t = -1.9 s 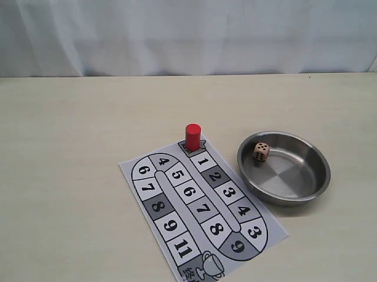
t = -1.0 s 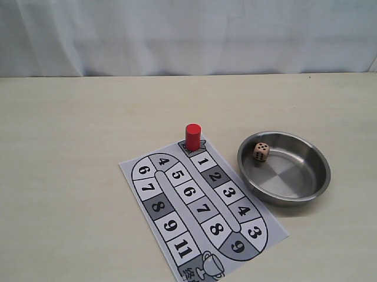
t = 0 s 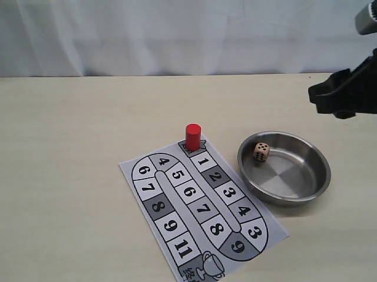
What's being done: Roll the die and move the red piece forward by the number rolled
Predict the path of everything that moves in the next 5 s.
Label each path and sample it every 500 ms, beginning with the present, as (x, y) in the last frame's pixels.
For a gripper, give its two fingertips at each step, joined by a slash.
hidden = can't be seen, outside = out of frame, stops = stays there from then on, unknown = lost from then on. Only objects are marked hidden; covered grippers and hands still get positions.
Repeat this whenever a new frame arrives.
wooden die: (262, 152) (262, 152) hidden hidden hidden hidden hidden hidden hidden hidden (237, 129)
robot's right gripper: (314, 92)/(349, 82) (271, 140)/(297, 134) (260, 151)/(284, 146) (257, 153)/(281, 149) (255, 158)/(280, 155) (254, 155)/(279, 153) (256, 153)/(277, 150) (259, 153)/(274, 151) (289, 117)/(307, 116) (294, 110)/(310, 110) (257, 101)/(281, 107)

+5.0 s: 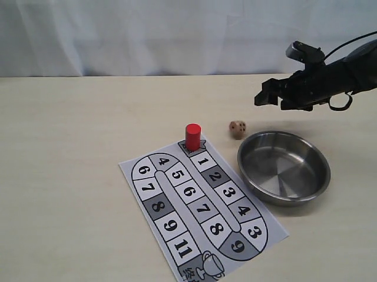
wooden die: (237, 129) (209, 139) (207, 143) stops
robot's right gripper: (257, 101)/(281, 107) (269, 110)/(289, 111) (281, 96)/(282, 96) (238, 108)/(240, 107) (218, 132)/(219, 132) (219, 143)/(220, 143) (220, 150)/(222, 150) (221, 134)/(222, 133) (194, 114)/(213, 105) (167, 109)/(190, 94) (170, 125)/(194, 114)

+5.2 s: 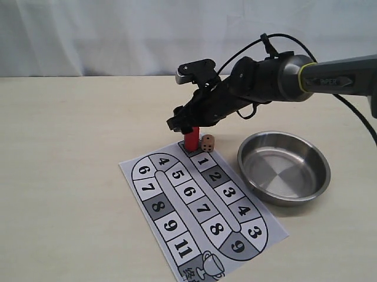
red cylindrical game piece: (191, 137) (191, 137) (190, 139) (198, 142) (204, 147) (204, 149) stops
robot's right gripper: (173, 127)/(198, 118) (177, 136)/(197, 128) (179, 136)/(193, 131) (183, 131)/(198, 125) (190, 141)/(206, 134) (191, 149)/(206, 143) (189, 151)/(209, 143) (189, 123)/(211, 118) (268, 118)/(270, 118) (310, 125)/(311, 125) (315, 123)/(317, 123)

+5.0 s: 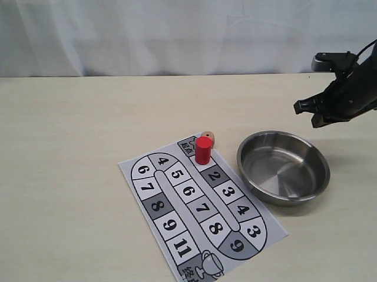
robot's right gripper: (315, 123)/(317, 123) (322, 121)/(324, 121) (314, 126)/(317, 126) (356, 101)/(359, 101) outside outside outside outside outside outside outside

